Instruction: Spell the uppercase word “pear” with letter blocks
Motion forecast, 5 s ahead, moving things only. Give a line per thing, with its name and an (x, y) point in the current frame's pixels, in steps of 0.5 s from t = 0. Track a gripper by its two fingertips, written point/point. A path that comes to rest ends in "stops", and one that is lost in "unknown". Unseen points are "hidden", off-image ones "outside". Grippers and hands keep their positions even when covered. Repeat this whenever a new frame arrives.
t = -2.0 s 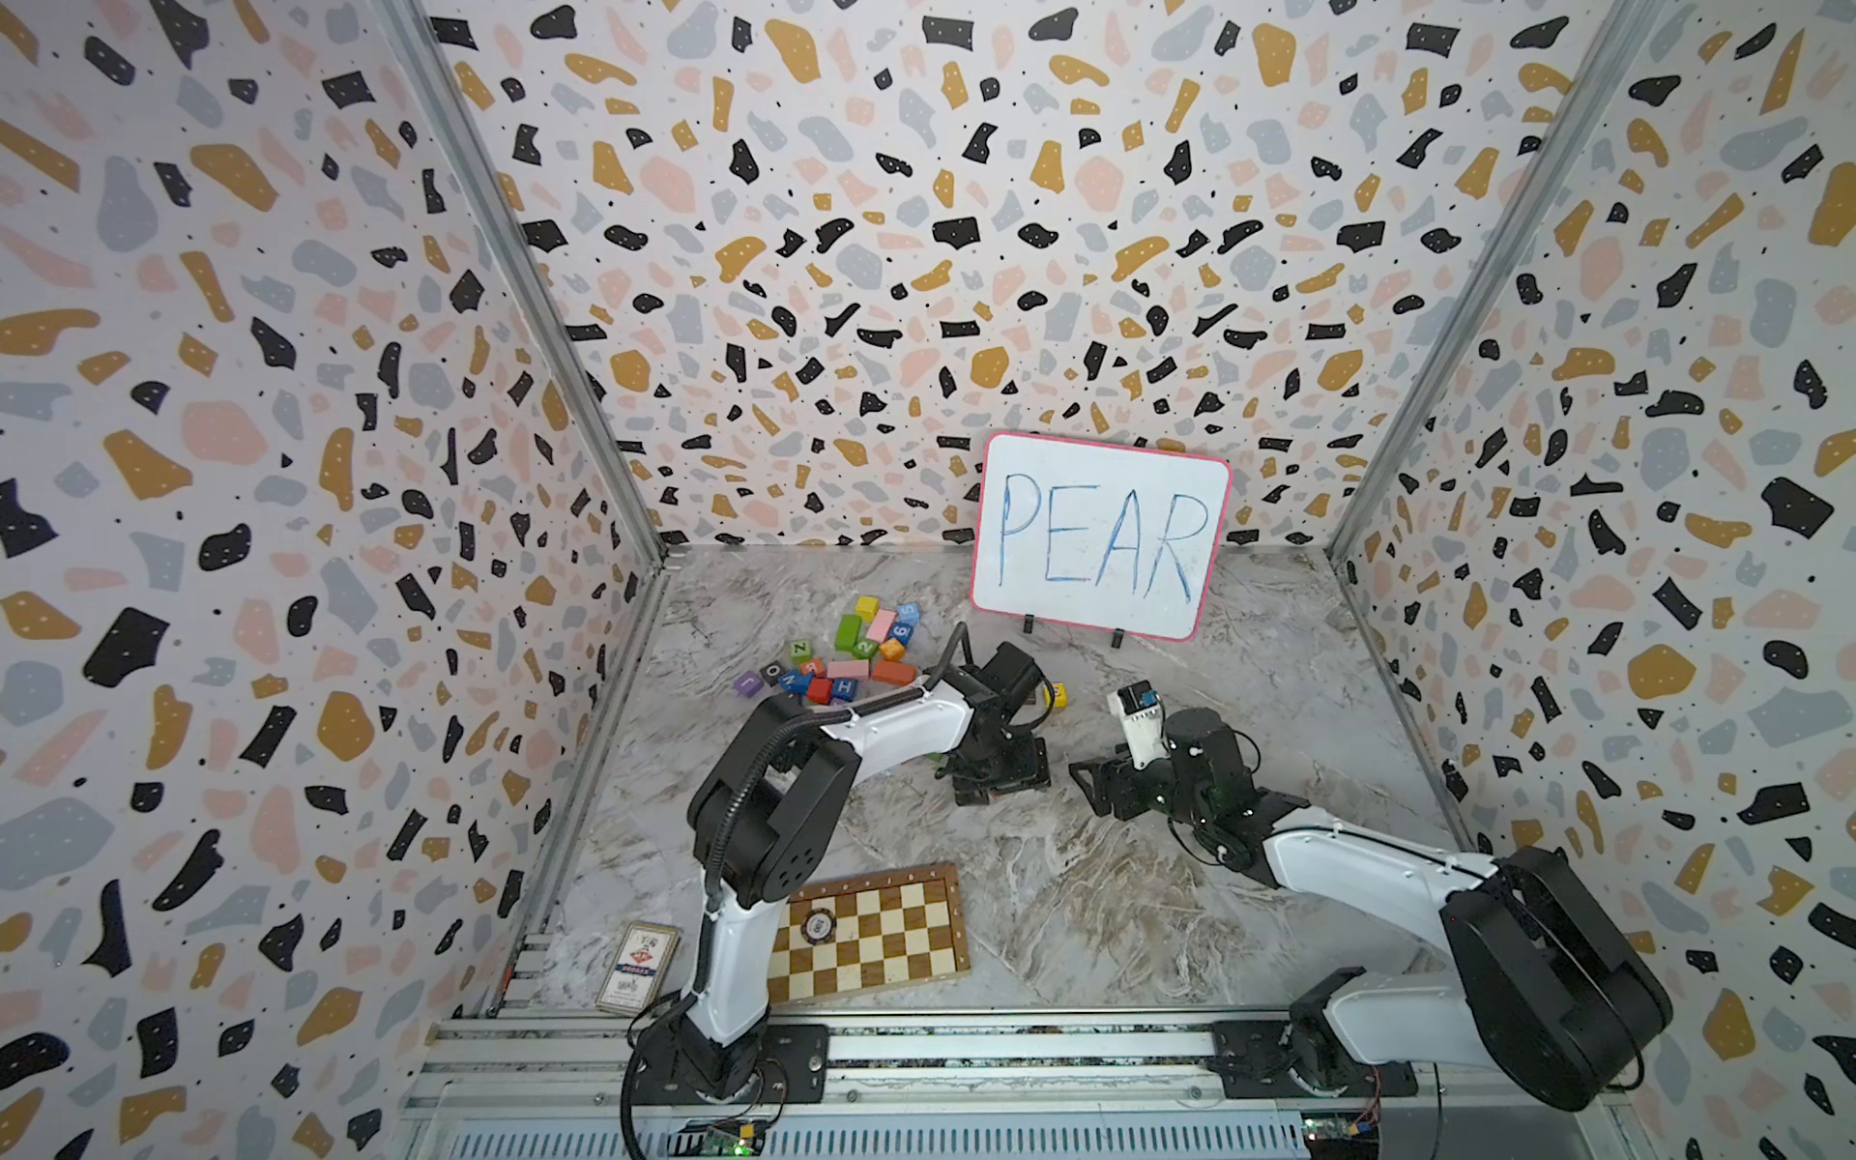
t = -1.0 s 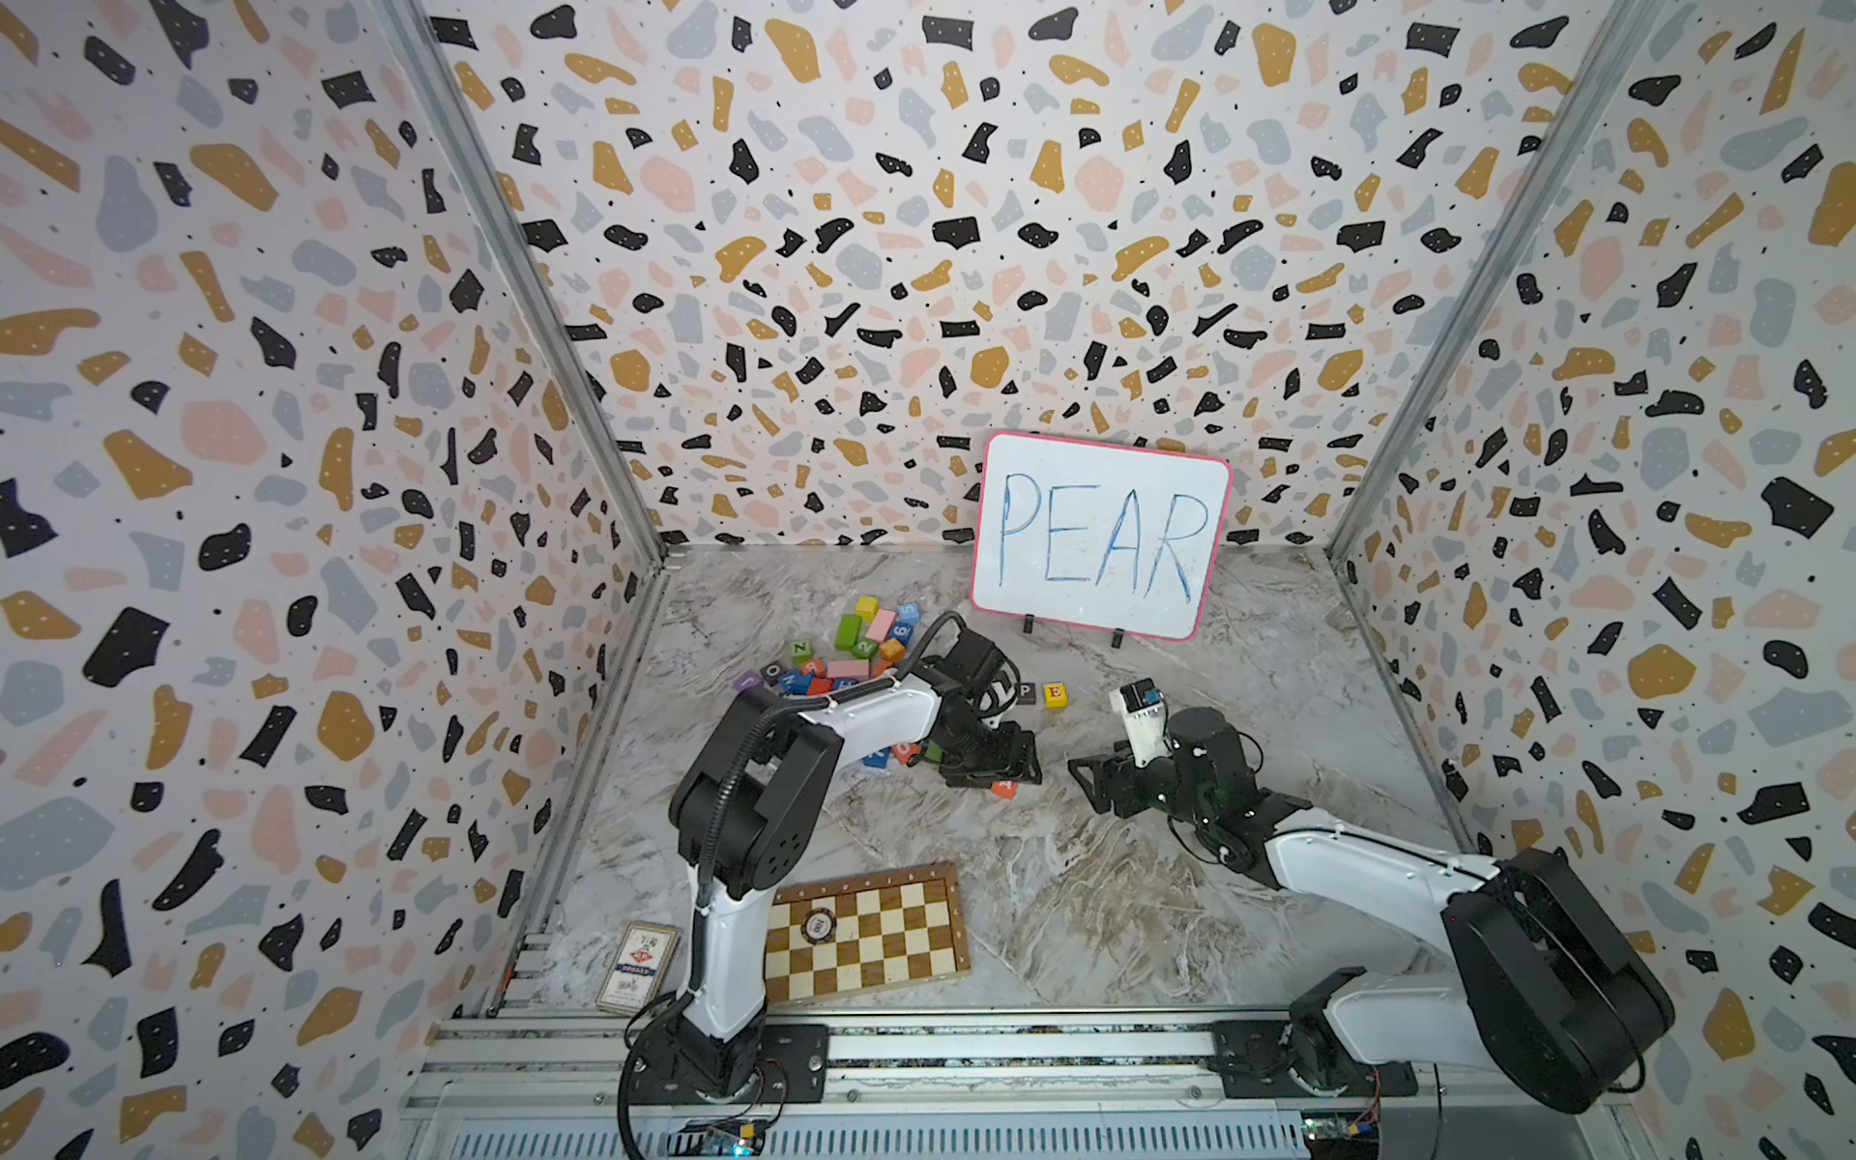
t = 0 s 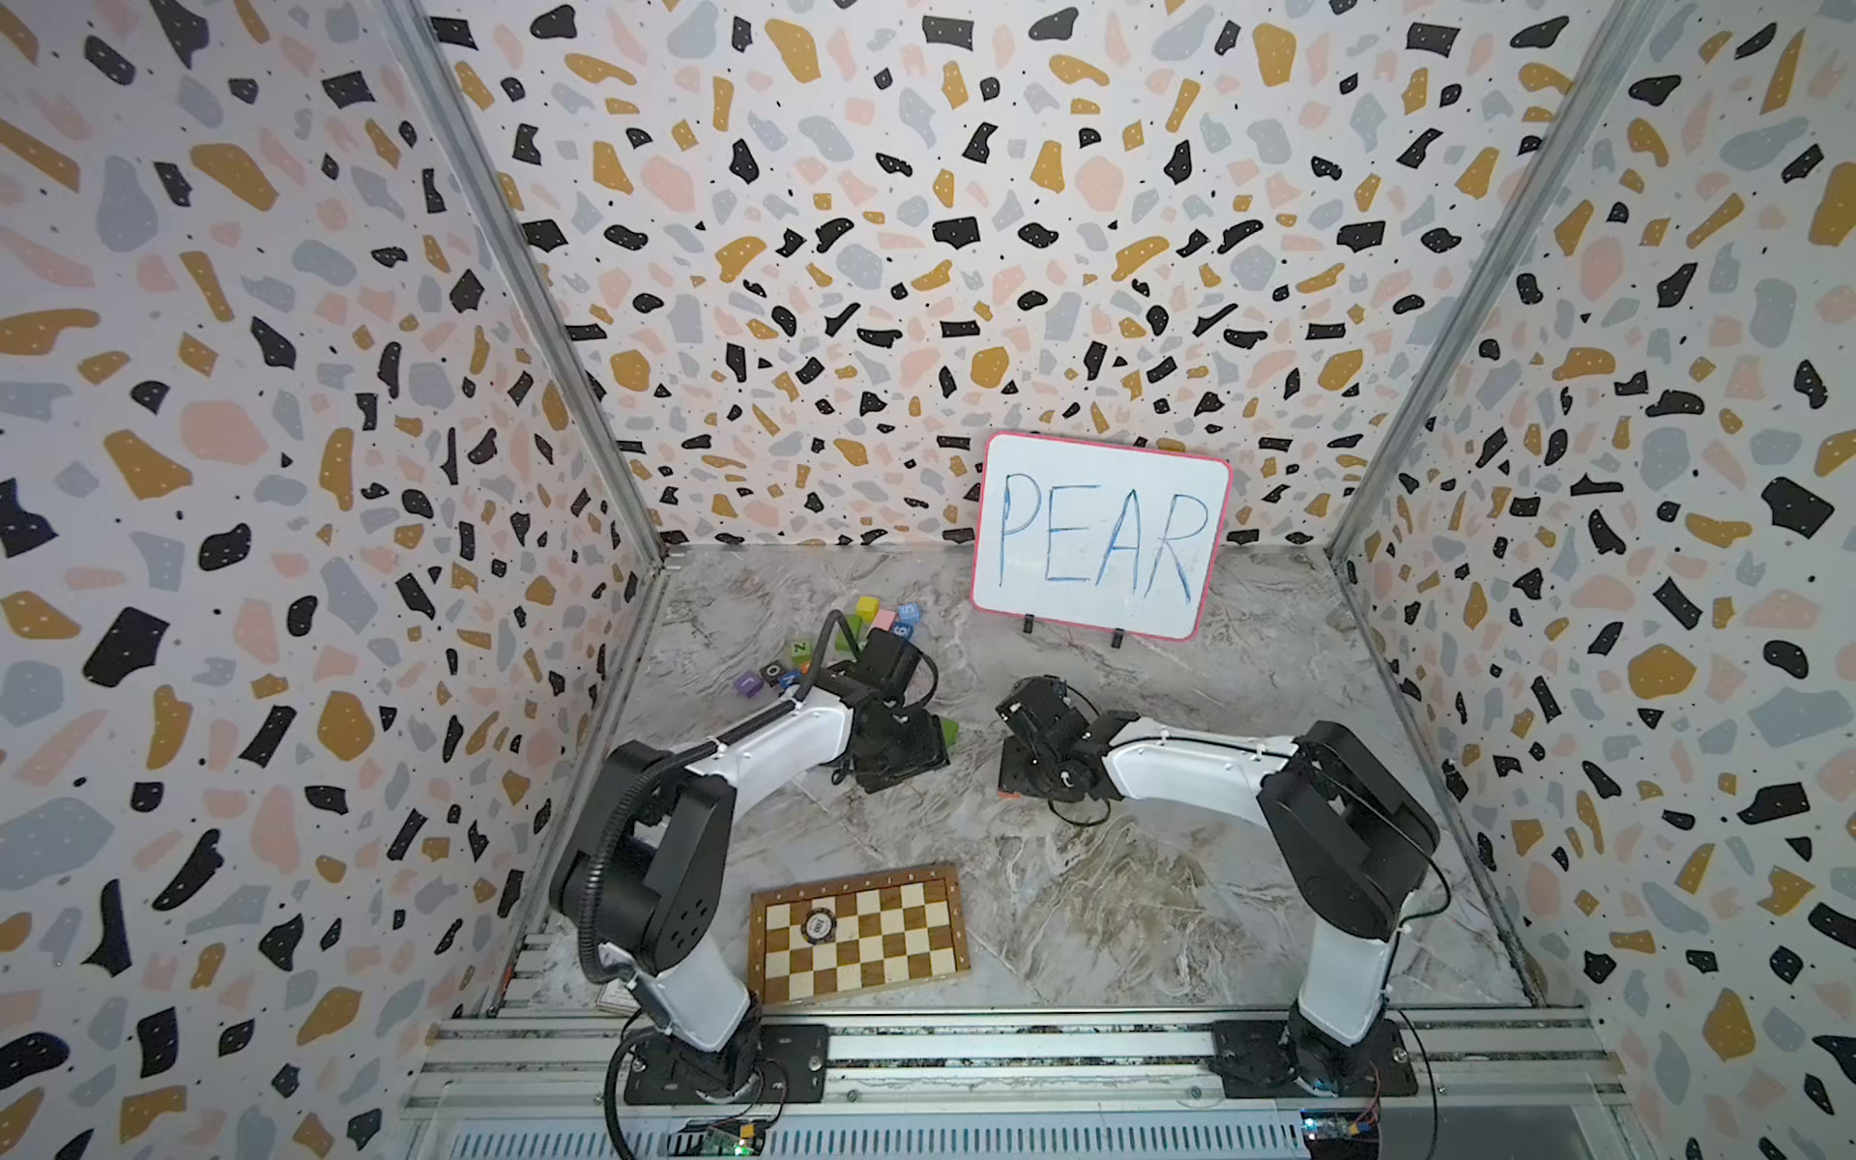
left gripper: (945, 763)/(937, 728) (942, 763)/(934, 728) (944, 763)/(935, 727) (948, 763)/(939, 725) (949, 762)/(941, 724) (964, 755)/(955, 717) (1006, 742)/(994, 704) (1014, 726)/(999, 687) (1010, 732)/(995, 694) stops
right gripper: (1003, 757)/(1003, 789) (983, 751)/(986, 783) (981, 758)/(986, 788) (983, 767)/(986, 794) (988, 773)/(991, 796) (1025, 768)/(1028, 791) (1098, 715)/(1098, 735) (1079, 690)/(1081, 710) (1065, 686)/(1065, 706) stops

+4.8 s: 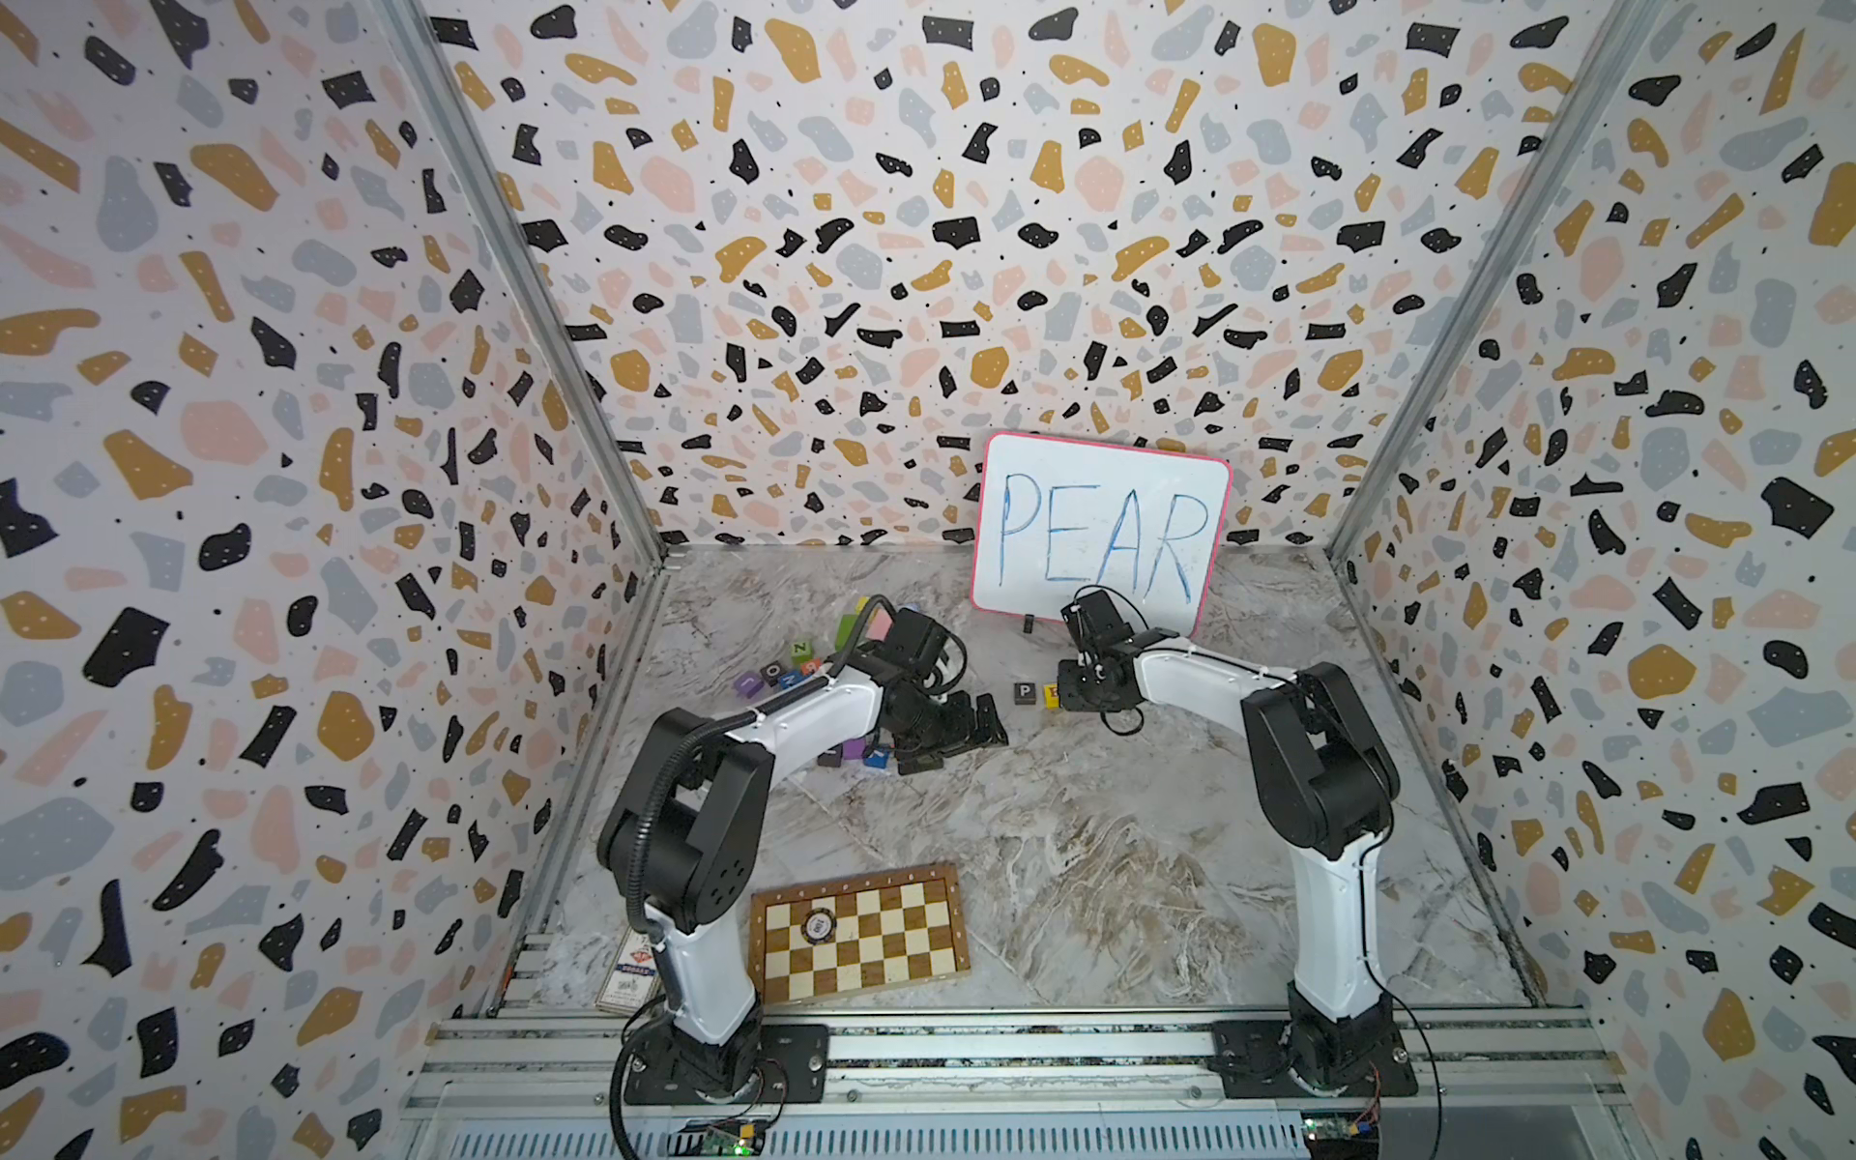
left gripper: (1006, 739)/(992, 702) (1006, 739)/(992, 702) (1006, 737)/(992, 699) (1006, 737)/(992, 699) (1006, 739)/(992, 702) (1006, 739)/(991, 701) (1006, 737)/(990, 697) (1006, 737)/(989, 696) (1005, 730)/(987, 691) (988, 716)/(973, 676) (960, 697)/(950, 659)
right gripper: (1058, 687)/(1058, 708) (1058, 687)/(1058, 708) (1058, 687)/(1058, 708) (1056, 687)/(1058, 708) (1060, 686)/(1060, 707) (1064, 678)/(1064, 704) (1062, 676)/(1062, 703) (1061, 676)/(1063, 704) (1060, 672)/(1063, 701) (1028, 683)/(1046, 718) (1002, 683)/(1025, 725)

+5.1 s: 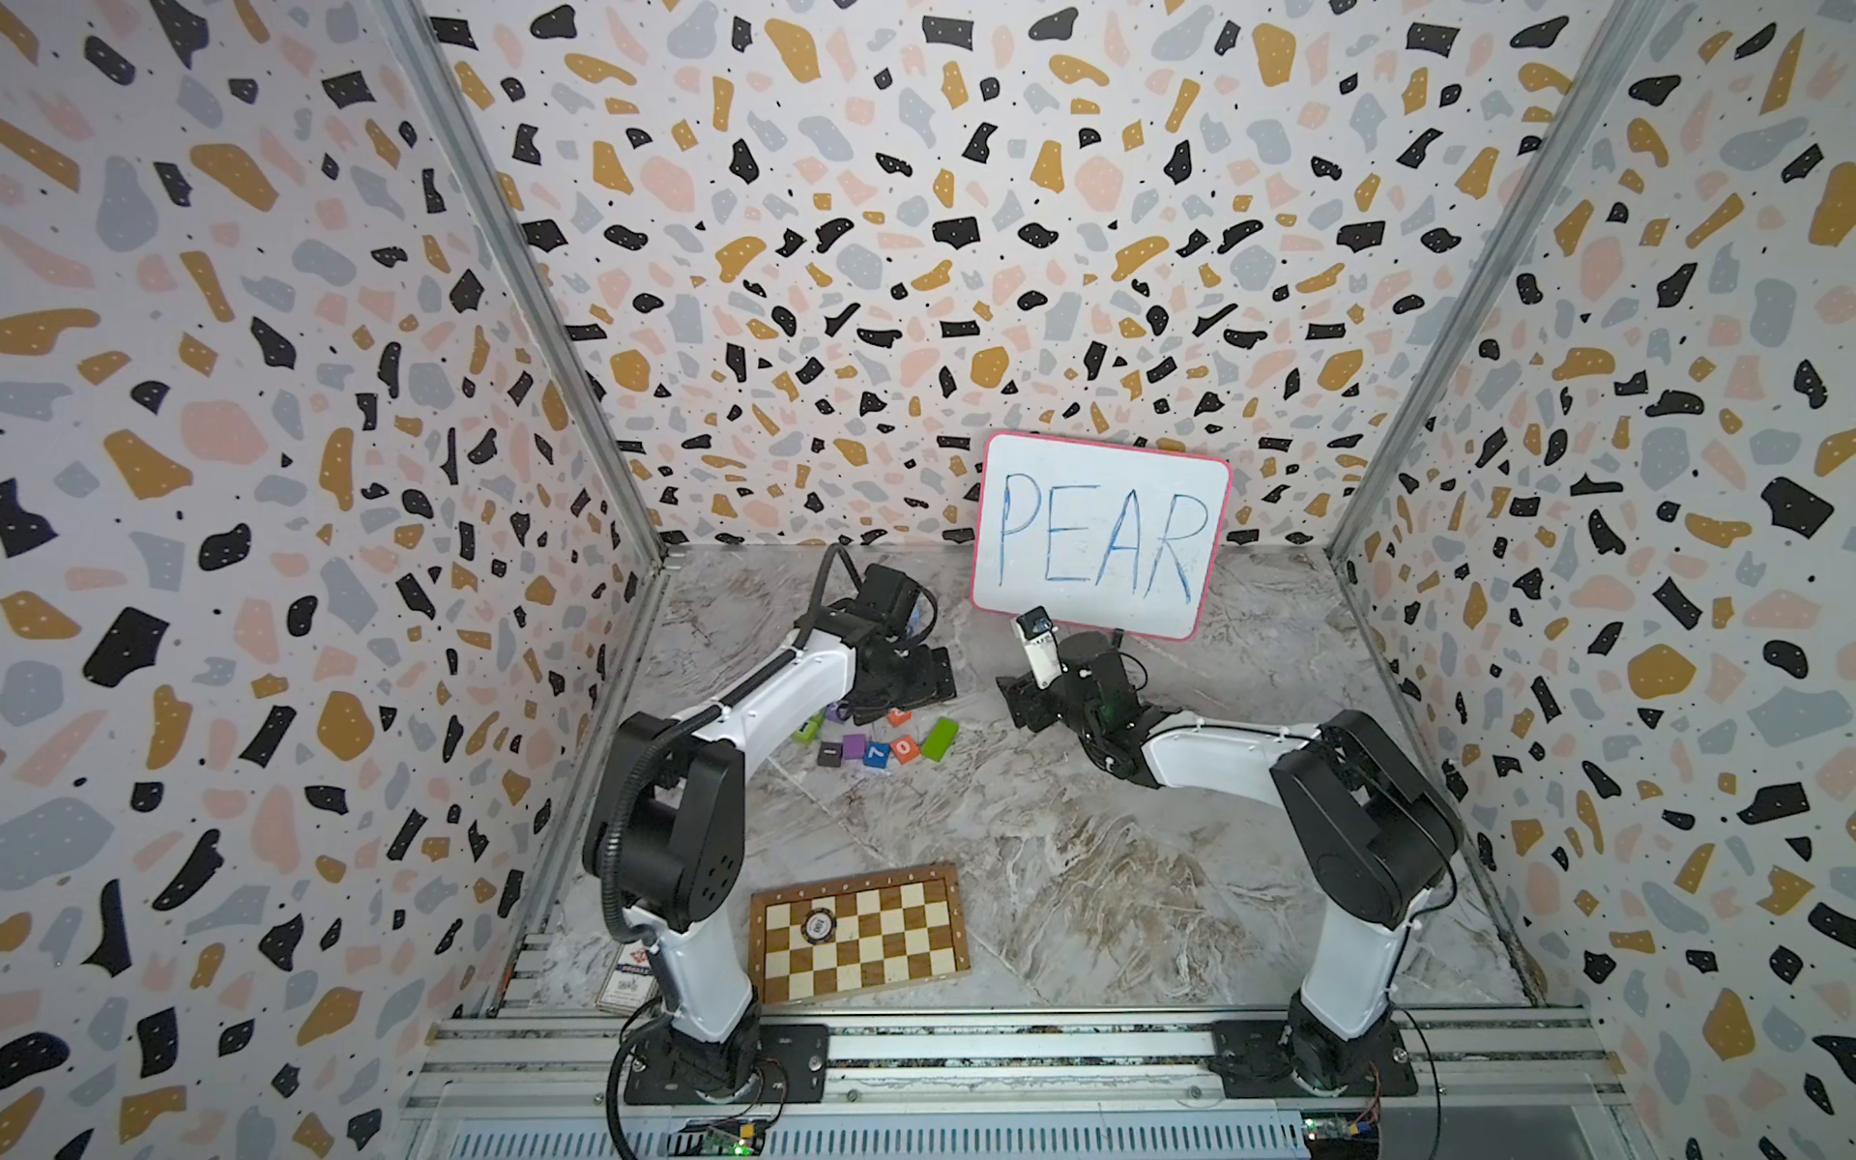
orange letter R block: (896, 713) (896, 713) (899, 716) (899, 716) (899, 716) (897, 712) (913, 713) (984, 784) (1009, 821) hidden hidden
left gripper: (954, 693)/(945, 655) (934, 690)/(925, 655) (925, 702)/(896, 708) (925, 699)/(896, 708) (925, 699)/(899, 708) (923, 697)/(899, 703) (940, 703)/(916, 708) (1014, 779)/(987, 780) (1044, 824)/(1015, 818) (1038, 835)/(1006, 824) (1001, 826)/(974, 812)
right gripper: (998, 681)/(1021, 725) (977, 673)/(1003, 716) (983, 667)/(1009, 710) (980, 670)/(1006, 713) (980, 670)/(1006, 713) (984, 676)/(1008, 718) (1015, 700)/(1038, 744) (1061, 766)/(1082, 809) (1076, 792)/(1096, 835) (1076, 789)/(1096, 832) (1056, 786)/(1079, 826)

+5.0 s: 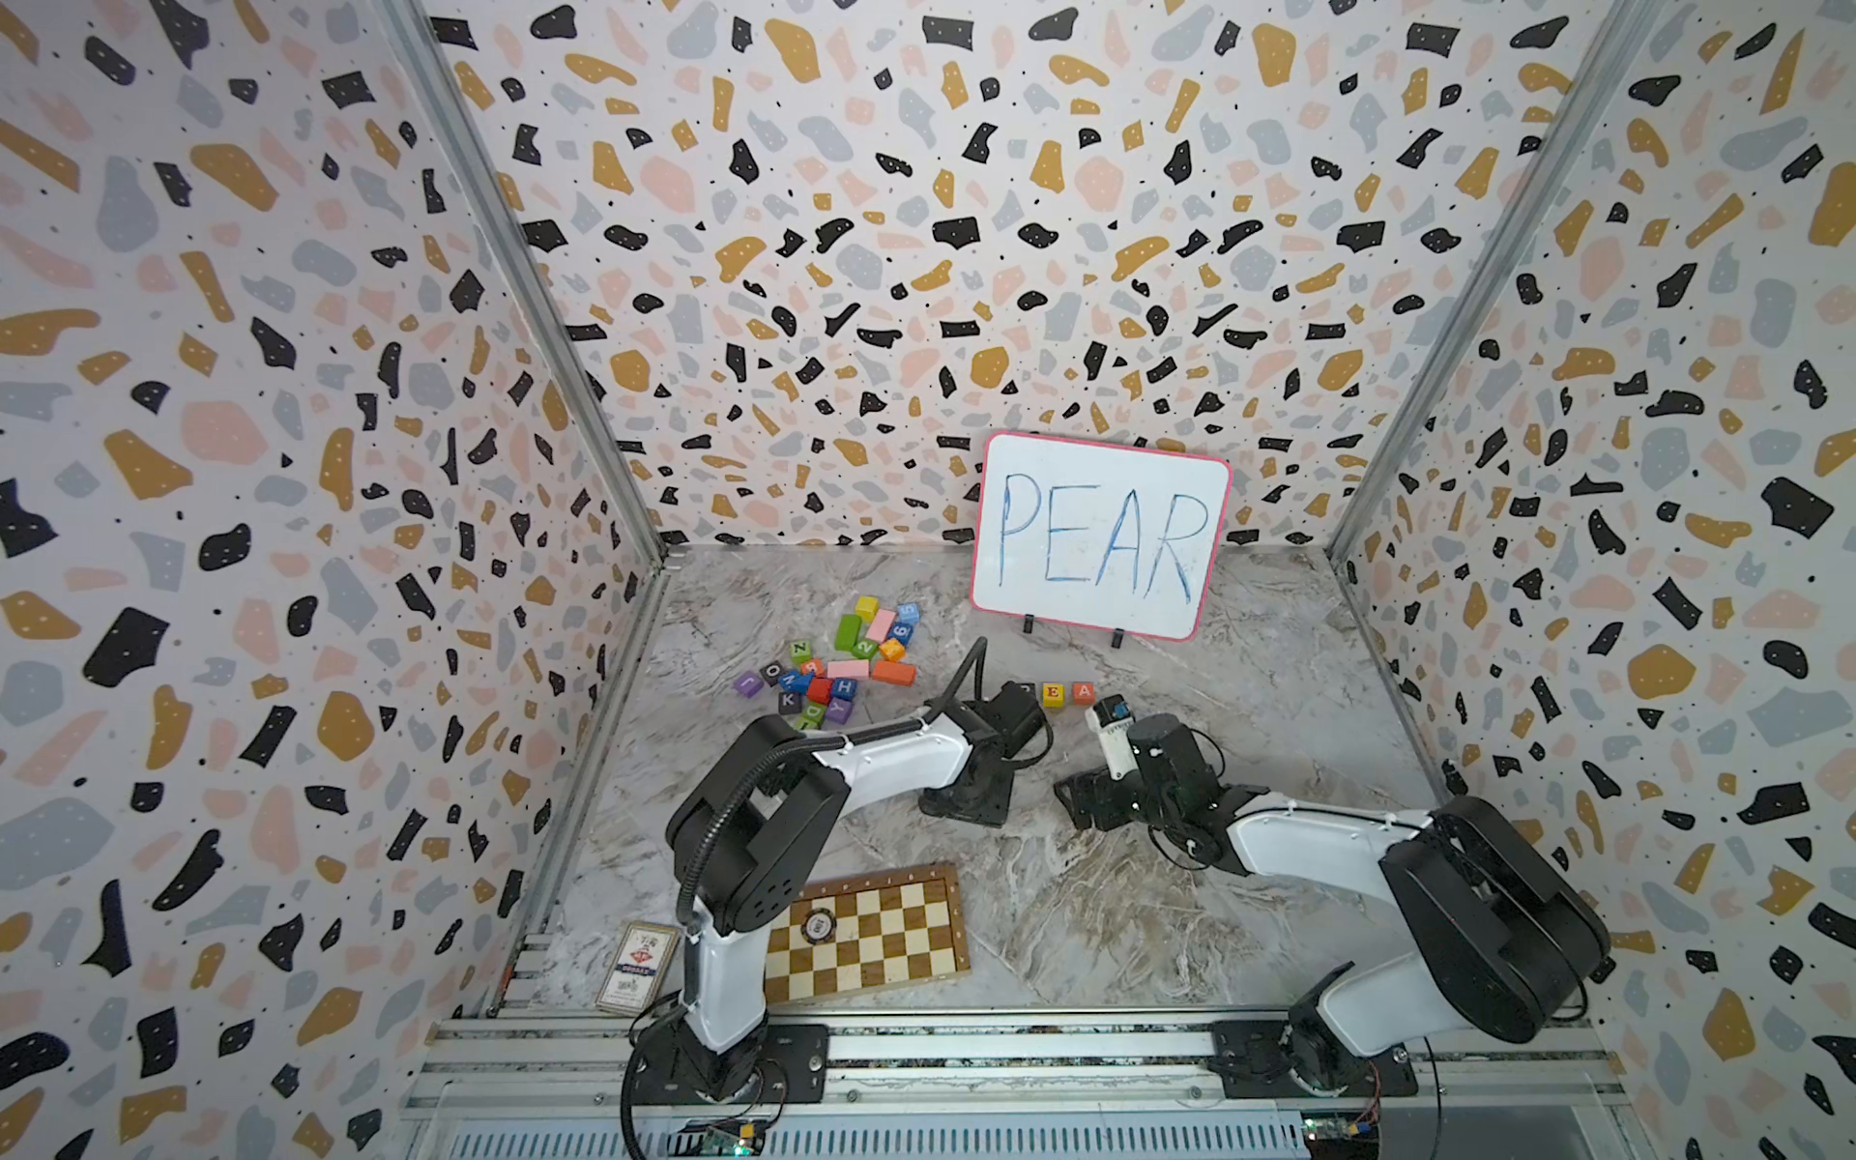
left gripper: (1001, 826)/(974, 812) (955, 819)/(945, 785) (941, 813)/(935, 775) (935, 807)/(929, 767) (955, 786)/(945, 746) (981, 762)/(967, 721) (1014, 734)/(999, 693) (1021, 733)/(1006, 692) (1018, 734)/(1004, 693) stops
right gripper: (1056, 786)/(1079, 826) (998, 808)/(1026, 848) (970, 796)/(996, 834) (959, 775)/(985, 806) (991, 766)/(1012, 795) (1033, 758)/(1048, 787) (1097, 706)/(1104, 730) (1101, 688)/(1107, 712) stops

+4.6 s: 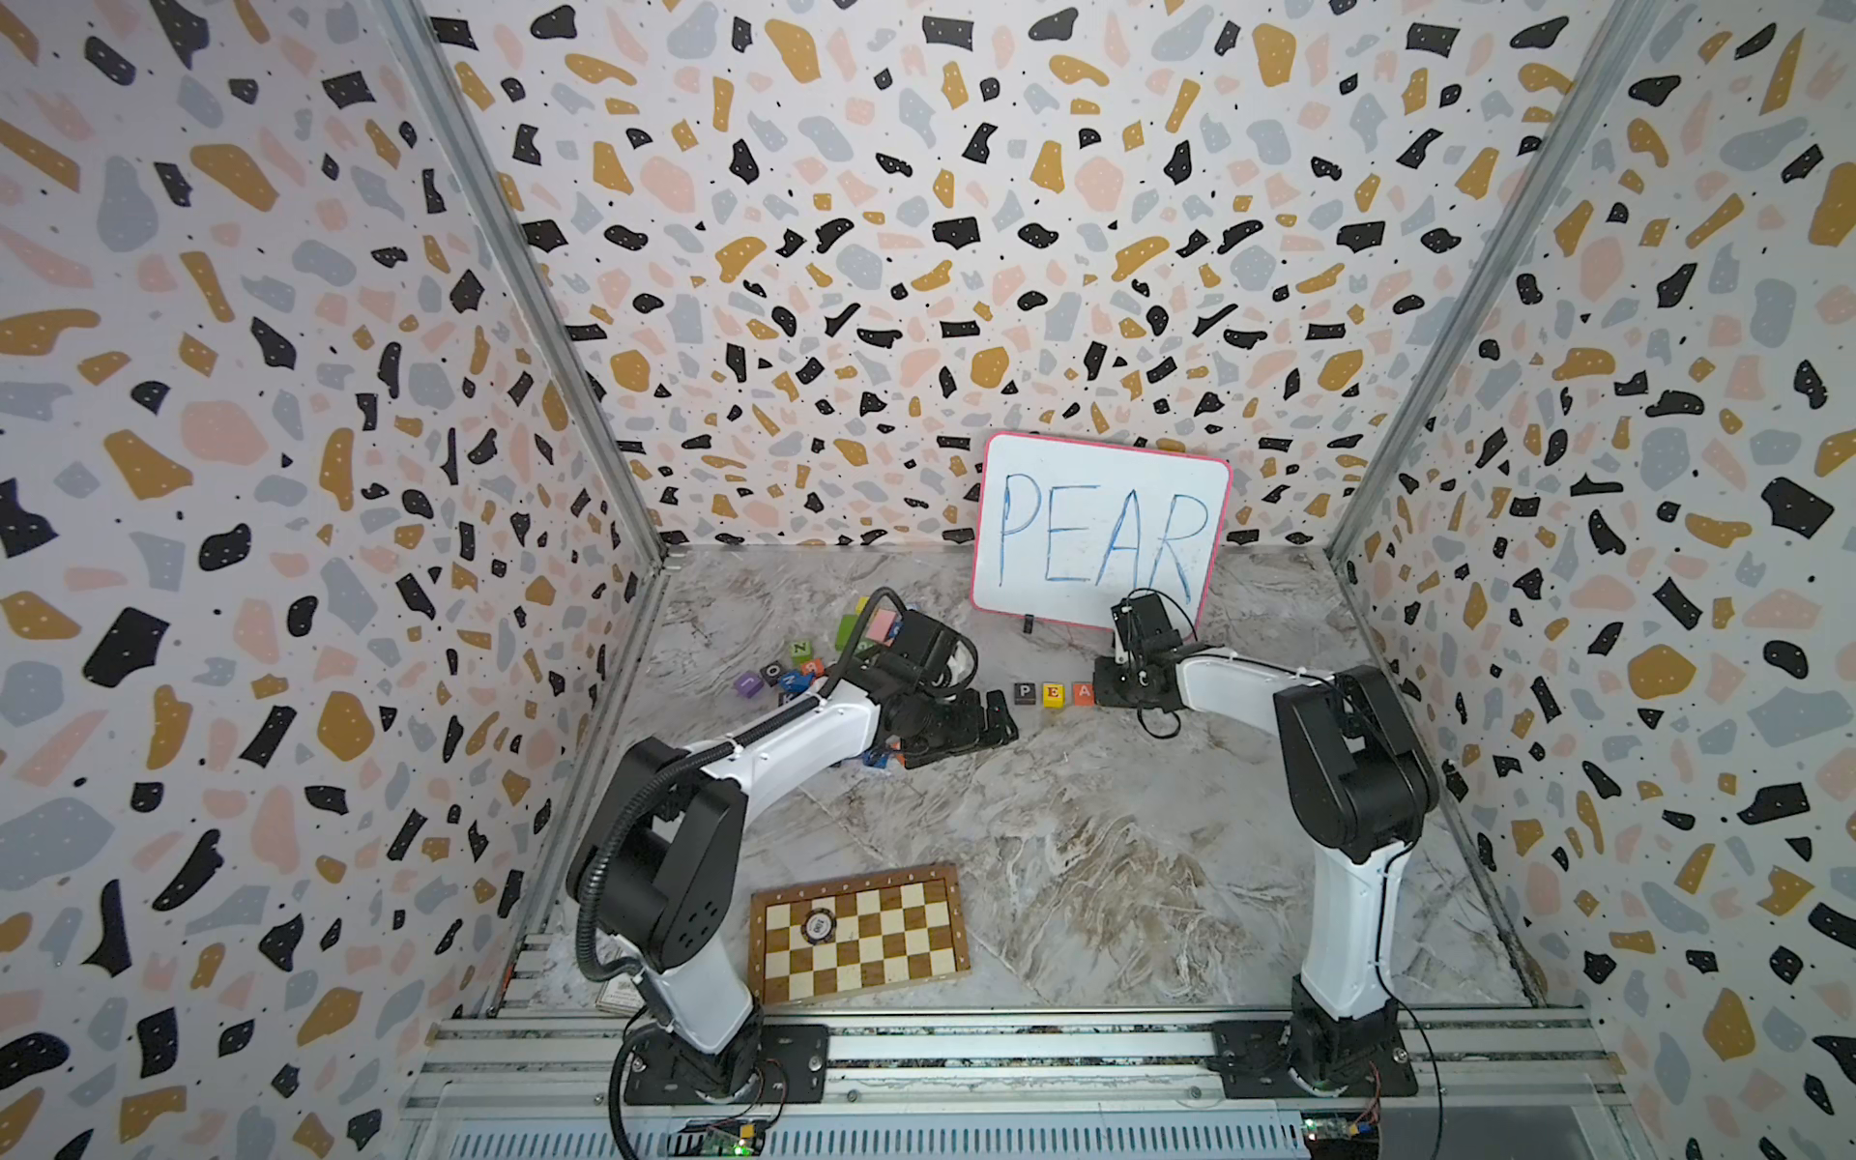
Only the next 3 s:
left gripper: (1015, 737)/(1001, 696) (1001, 736)/(991, 693) (988, 735)/(981, 690) (974, 734)/(971, 687) (847, 754)/(850, 693) (815, 737)/(806, 690) (826, 783)/(818, 748)
right gripper: (1093, 681)/(1096, 705) (1091, 677)/(1095, 706) (1089, 672)/(1094, 707) (1087, 667)/(1093, 708) (1172, 696)/(1180, 739) (1201, 728)/(1203, 780) (1192, 716)/(1201, 771)

